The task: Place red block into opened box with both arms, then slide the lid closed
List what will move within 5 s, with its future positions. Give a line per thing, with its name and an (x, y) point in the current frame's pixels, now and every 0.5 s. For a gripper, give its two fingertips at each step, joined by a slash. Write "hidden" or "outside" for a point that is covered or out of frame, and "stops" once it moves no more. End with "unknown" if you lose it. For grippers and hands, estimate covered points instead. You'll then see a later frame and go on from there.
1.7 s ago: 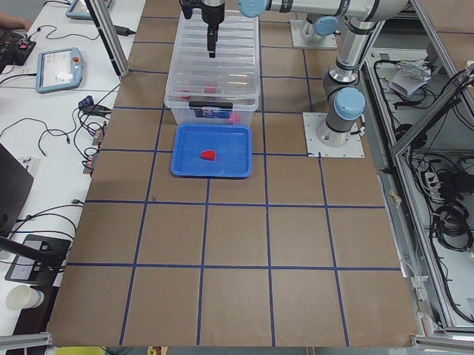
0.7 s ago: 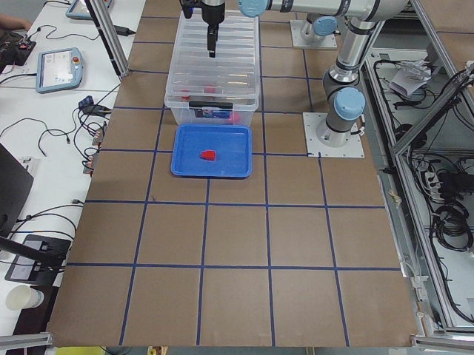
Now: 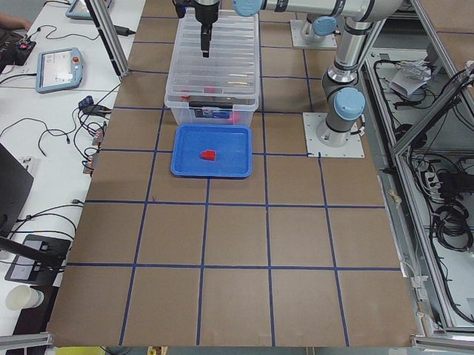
red block: (208, 155) (208, 155) (208, 155) (208, 155) (208, 155) (208, 154) (209, 153) (206, 142) (200, 119) (199, 99) (200, 81)
clear plastic lid: (214, 55) (214, 55) (214, 53) (215, 48) (215, 44) (216, 38) (216, 32) (216, 29) stops
robot's left gripper: (206, 58)/(208, 43) (202, 79)/(201, 62) (203, 124)/(204, 105) (205, 152)/(207, 134) (212, 157)/(213, 140) (210, 163)/(212, 146) (210, 160)/(212, 148) (207, 152)/(208, 146) (199, 129)/(201, 122) (199, 99)/(200, 93) (202, 86)/(202, 80)
robot's right gripper: (218, 6)/outside (220, 15)/(221, 4) (219, 17)/(221, 6) (220, 14)/(222, 3) (220, 10)/outside (220, 7)/outside (221, 4)/outside (222, 1)/outside stops

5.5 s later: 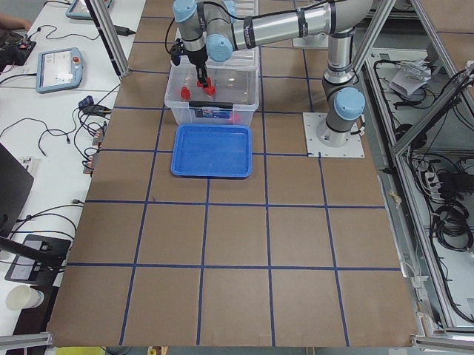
red block: (204, 83) (204, 90) (205, 97) (206, 103) hidden hidden hidden hidden hidden hidden hidden
robot's left gripper: (206, 88)/(206, 82) (209, 92)/(209, 87) (209, 99)/(209, 93) (209, 106)/(209, 101) (210, 109)/(210, 103) (207, 106)/(208, 94) (207, 92)/(207, 78) (210, 69)/(209, 54) (212, 57)/(211, 42) (214, 53)/(214, 39) (215, 53)/(215, 38)

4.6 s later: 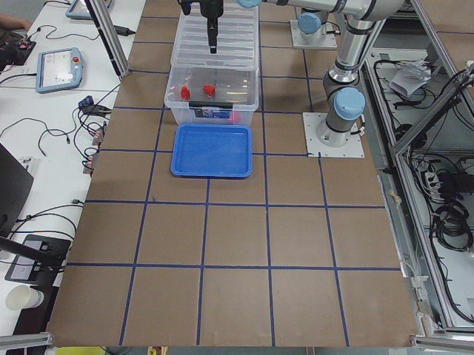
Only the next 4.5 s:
clear plastic lid: (217, 28) (216, 34) (216, 40) (215, 47) (214, 54) stops
robot's right gripper: outside outside (225, 4)/outside (223, 10)/(224, 1) (222, 13)/(223, 3) outside outside stops

